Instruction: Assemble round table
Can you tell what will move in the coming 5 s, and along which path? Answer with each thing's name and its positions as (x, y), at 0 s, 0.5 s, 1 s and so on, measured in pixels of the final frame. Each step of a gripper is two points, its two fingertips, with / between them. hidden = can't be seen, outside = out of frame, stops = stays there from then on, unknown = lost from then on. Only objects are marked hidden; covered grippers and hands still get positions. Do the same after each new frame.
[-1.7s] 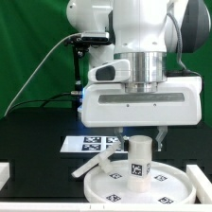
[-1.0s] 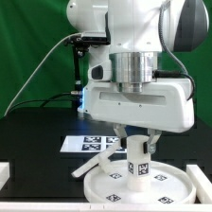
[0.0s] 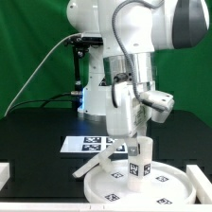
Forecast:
white cross-shaped table base: (101, 158) (103, 157) (105, 157) (105, 157) (108, 156) (110, 155) (112, 155) stops
gripper: (141, 147)/(136, 154) (144, 147)/(134, 153) (145, 143)/(148, 154) (136, 145)/(155, 153) (136, 147)/(150, 152) (140, 147)/(147, 154) (141, 147)/(145, 154) (140, 144)/(147, 155) (138, 125)/(150, 133) (126, 121)/(145, 125) (118, 124)/(139, 125)

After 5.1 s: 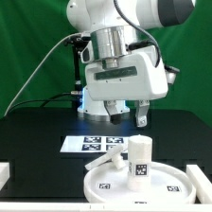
gripper: (118, 124)/(139, 126) (106, 128)/(130, 129) (104, 129)/(120, 129) (93, 130)/(101, 129) (106, 128)/(96, 126) (119, 116)/(100, 111) (126, 103)/(107, 94) (133, 109)/(115, 101) (124, 111)/(120, 102) (119, 114)/(117, 104) (118, 120)/(129, 111)

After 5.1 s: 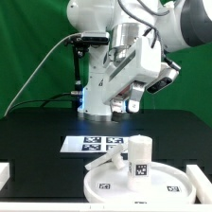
gripper: (116, 120)/(131, 112) (116, 107)/(143, 99) (114, 105)/(145, 97) (109, 96)/(139, 86) (109, 96)/(139, 86) (107, 99)/(138, 87) (100, 99)/(127, 83) (93, 111)/(119, 96) (94, 138)/(119, 129) (87, 141)/(112, 134) (96, 147)/(120, 141)

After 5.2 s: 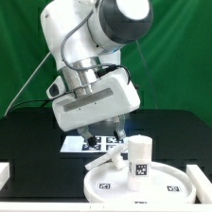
white cross-shaped table base: (113, 154) (120, 156) (124, 157) (123, 157) (121, 156) (120, 156) (119, 157) (118, 157) (119, 156) (121, 156) (121, 156)
gripper: (95, 146)/(119, 140) (96, 156)/(120, 153) (100, 154)/(124, 152) (110, 148)/(132, 148) (110, 152)/(132, 153) (108, 155)/(131, 156) (105, 156)/(127, 157) (102, 156)/(125, 157) (105, 155)/(128, 157) (108, 156)/(131, 157) (108, 156)/(132, 158)

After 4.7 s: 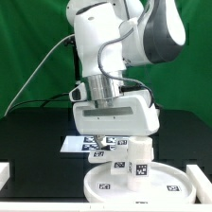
white cylindrical table leg: (140, 164) (140, 164) (140, 164) (140, 164) (140, 164) (140, 164) (137, 164) (134, 164) (132, 164) (123, 163) (122, 163)
white round tabletop: (140, 186) (140, 186) (140, 186) (140, 186) (140, 186) (140, 186) (137, 186) (135, 186) (133, 186) (123, 185) (122, 185)
white cross-shaped table base: (121, 156) (121, 156) (122, 156) (124, 154) (124, 154) (122, 156) (120, 158) (117, 158) (114, 158) (103, 158) (101, 159)
gripper: (108, 156)/(131, 158) (108, 156)/(132, 158) (110, 156)/(133, 158) (118, 156)/(146, 157) (118, 156)/(146, 157) (115, 156)/(142, 157) (109, 156)/(134, 159) (102, 158)/(127, 161) (102, 158)/(127, 161) (85, 156)/(110, 158) (64, 147)/(88, 150)

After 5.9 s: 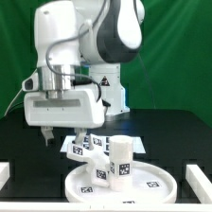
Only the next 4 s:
white cross-shaped table base: (97, 159) (97, 159) (97, 159) (97, 159) (97, 159) (97, 160) (97, 160) (92, 160) (90, 160)
gripper: (52, 150)/(74, 153) (70, 138)/(95, 137) (66, 138)/(96, 136) (61, 137)/(94, 134) (82, 144)/(107, 140) (85, 148)/(108, 143) (88, 157)/(111, 151) (84, 163)/(107, 157) (84, 164)/(107, 158)

